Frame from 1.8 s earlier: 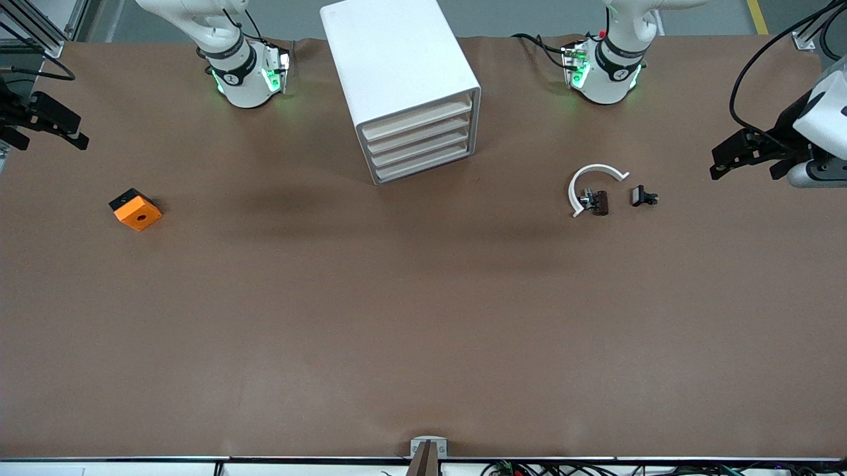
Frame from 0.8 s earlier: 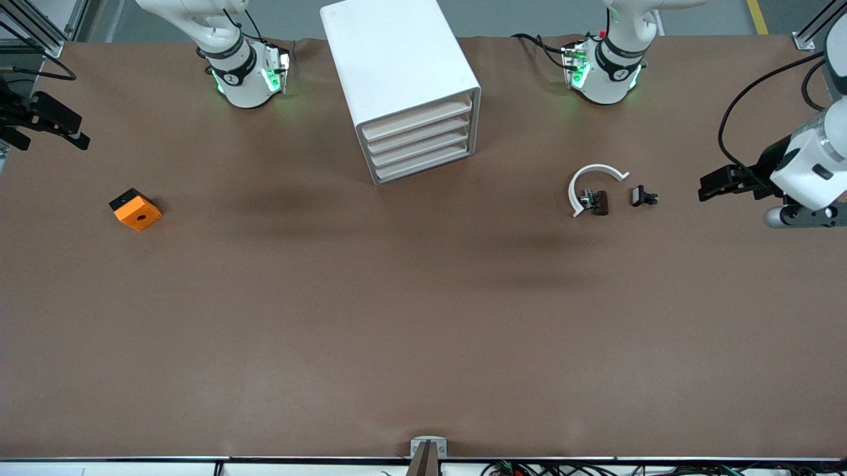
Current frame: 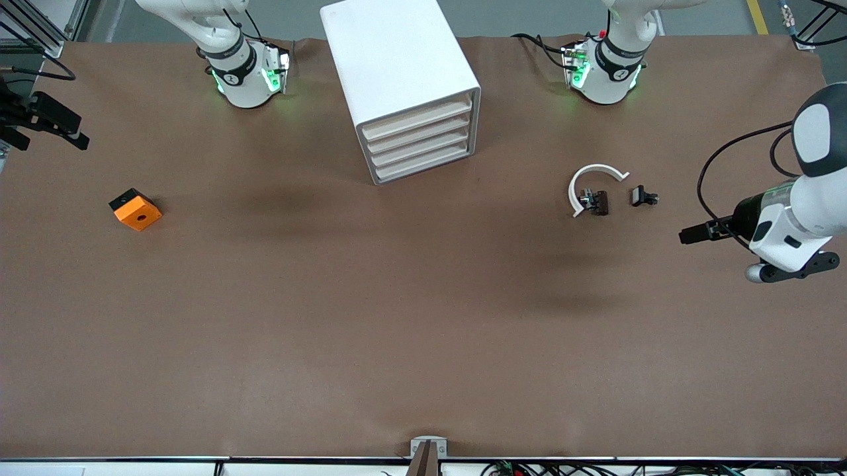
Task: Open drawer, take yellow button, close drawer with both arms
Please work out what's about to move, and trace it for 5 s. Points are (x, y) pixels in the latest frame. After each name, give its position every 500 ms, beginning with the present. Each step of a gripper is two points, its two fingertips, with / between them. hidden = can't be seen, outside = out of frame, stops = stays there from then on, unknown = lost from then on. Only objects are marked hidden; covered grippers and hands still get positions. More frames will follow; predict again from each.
robot's left gripper: (682, 239)/(724, 230) (666, 246)/(707, 236) (655, 248)/(693, 237) (638, 247)/(675, 235) (602, 244)/(634, 222) (571, 223)/(599, 194) (542, 198)/(565, 167) (515, 160)/(534, 131) (500, 152)/(517, 123) (488, 152)/(501, 123) (476, 152)/(486, 125)

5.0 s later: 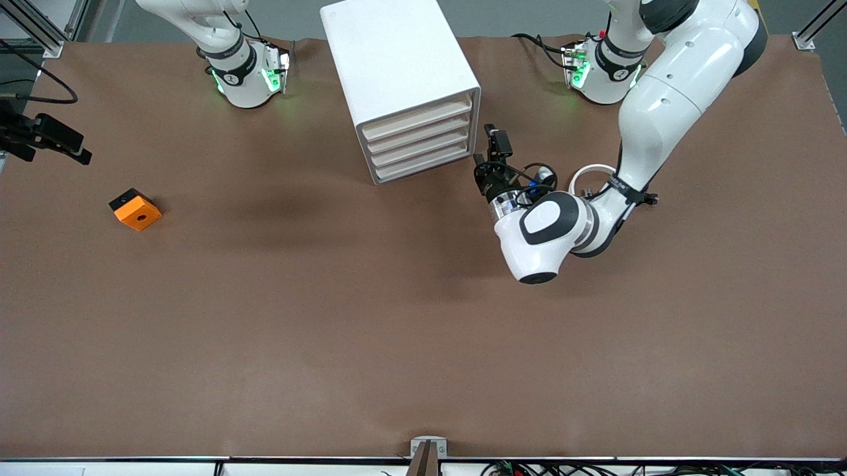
white drawer: (405, 74) (405, 74) (405, 74) (405, 74) (405, 74) (405, 74) (405, 74) (405, 74) (405, 74) (410, 90) (415, 107)
robot's left gripper: (477, 152)/(487, 125) (468, 154)/(474, 130) (457, 144)/(462, 121) (459, 130)/(462, 108) (463, 119)/(465, 101) (463, 106)/(463, 96) (460, 101)/(461, 96) (459, 101)/(460, 97) (460, 103)/(461, 99) (471, 118)/(471, 115) (473, 122)/(474, 119)
robot's right gripper: (35, 156)/(87, 160) (40, 166)/(91, 170) (47, 176)/(96, 180) (45, 182)/(93, 187) (40, 181)/(88, 187) (39, 181)/(87, 187) (42, 181)/(90, 187) (47, 183)/(96, 187) (47, 184)/(98, 186) (39, 182)/(89, 186) (47, 181)/(96, 189)

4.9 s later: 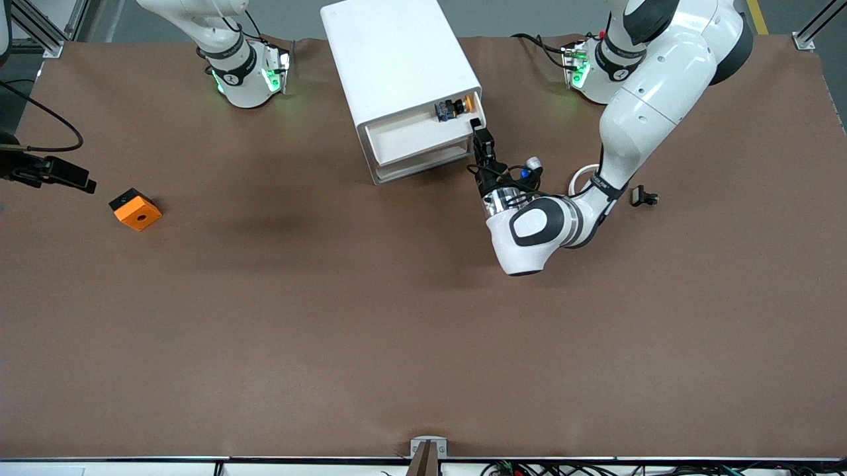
white drawer: (414, 104) (419, 117) (422, 128) (426, 138) (428, 143) stops
yellow push button with black body: (454, 108) (459, 119) (466, 129) (472, 137) (472, 141) (469, 147) stops
robot's left gripper: (473, 121)/(473, 118) (478, 132)/(479, 128) (485, 142)/(486, 138) (492, 151)/(492, 148) (496, 155)/(497, 152) (504, 165)/(508, 148) (508, 170)/(513, 149) (510, 173)/(515, 151) (513, 176)/(519, 152) (518, 182)/(527, 156) (522, 189)/(534, 161)
robot's right gripper: (42, 182)/(92, 188) (92, 175)/(137, 192) (190, 152)/(228, 180) (270, 115)/(298, 151) (350, 88)/(372, 127) (395, 68)/(412, 107) (430, 93)/(443, 131) (446, 120)/(458, 157) (452, 131)/(464, 166) (454, 132)/(466, 166) (458, 138)/(468, 165)

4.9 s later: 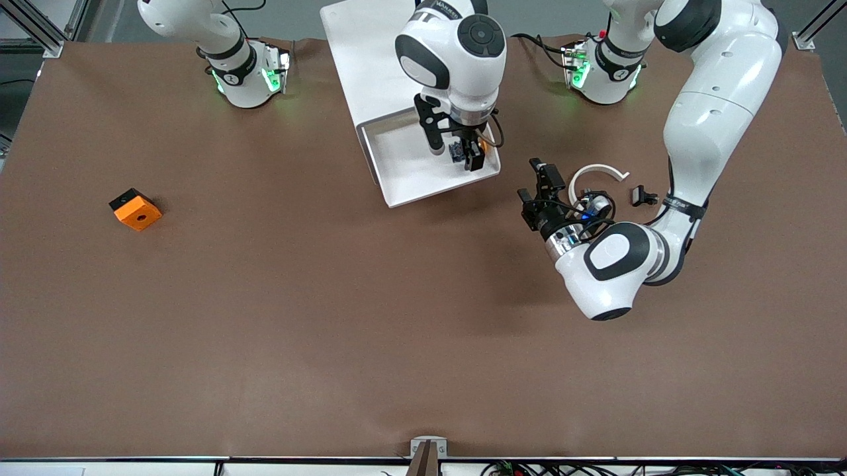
yellow push button with black body: (467, 149) (467, 152) (400, 162) (332, 172) (220, 188) (141, 216) (90, 236) (103, 243) (117, 251) (131, 258) (145, 264)
robot's left gripper: (521, 187)/(532, 159) (521, 199)/(535, 168) (525, 218)/(544, 187) (527, 242)/(551, 213) (521, 262)/(546, 232) (517, 274)/(545, 248) (504, 268)/(538, 247) (479, 260)/(514, 241) (446, 249)/(482, 231) (424, 234)/(460, 218) (418, 226)/(454, 211)
robot's right gripper: (456, 135)/(468, 167) (460, 149)/(466, 165) (423, 158)/(431, 174) (330, 168)/(344, 183) (209, 187)/(228, 198) (132, 219)/(153, 224) (85, 238)/(103, 239) (104, 249)/(122, 250) (110, 251)/(127, 251) (125, 264)/(141, 264) (140, 269)/(155, 270)

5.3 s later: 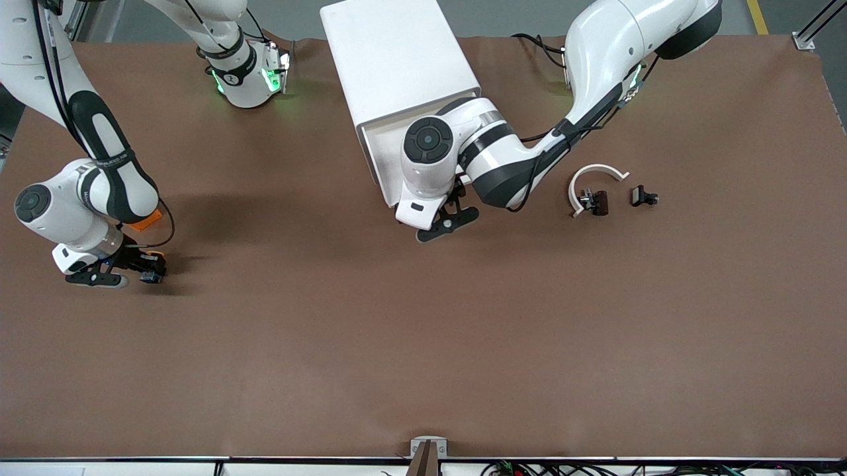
white drawer: (429, 147) (425, 134) (420, 120) (414, 104) (409, 87) (407, 81) stops
robot's left gripper: (411, 217)/(447, 202) (404, 207)/(440, 193) (396, 192)/(432, 180) (389, 180)/(425, 168) (382, 168)/(416, 155) (378, 160)/(413, 146) (377, 154)/(410, 140) (375, 150)/(407, 133) (376, 151)/(408, 133) (376, 154)/(407, 135) (382, 171)/(413, 150)
robot's right gripper: (145, 271)/(160, 272) (143, 270)/(164, 272) (126, 275)/(160, 277) (111, 264)/(145, 267) (78, 234)/(115, 238) (71, 206)/(118, 209) (41, 181)/(91, 187) (31, 187)/(84, 189) (26, 181)/(80, 183) (3, 158)/(61, 160) (18, 162)/(71, 165)

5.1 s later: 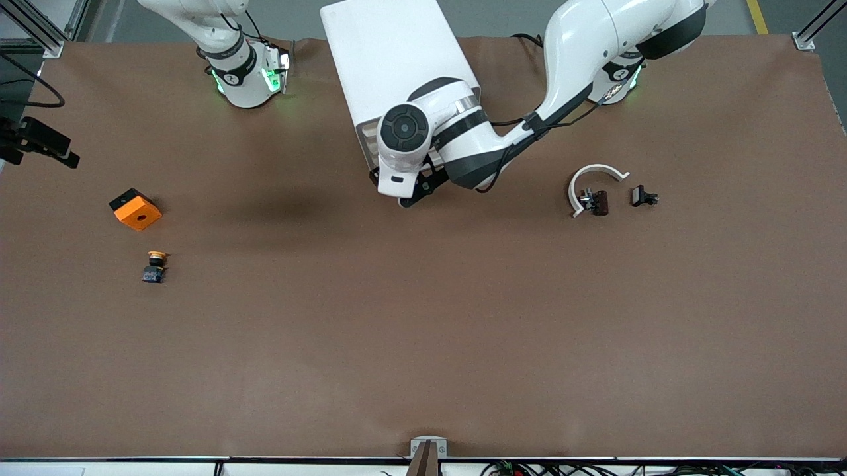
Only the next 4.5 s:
robot's left gripper: (384, 175)/(415, 153) (397, 193)/(428, 171) (423, 221)/(455, 199) (471, 247)/(505, 228) (541, 250)/(579, 236) (615, 248)/(658, 242) (706, 243)/(753, 241) (750, 230)/(799, 231) (748, 218)/(801, 218) (743, 216)/(798, 216)
robot's right gripper: (22, 159)/(75, 163) (28, 146)/(82, 147) (36, 145)/(90, 145) (30, 144)/(84, 145) (33, 137)/(86, 138) (38, 131)/(93, 130) (25, 130)/(79, 130) stops

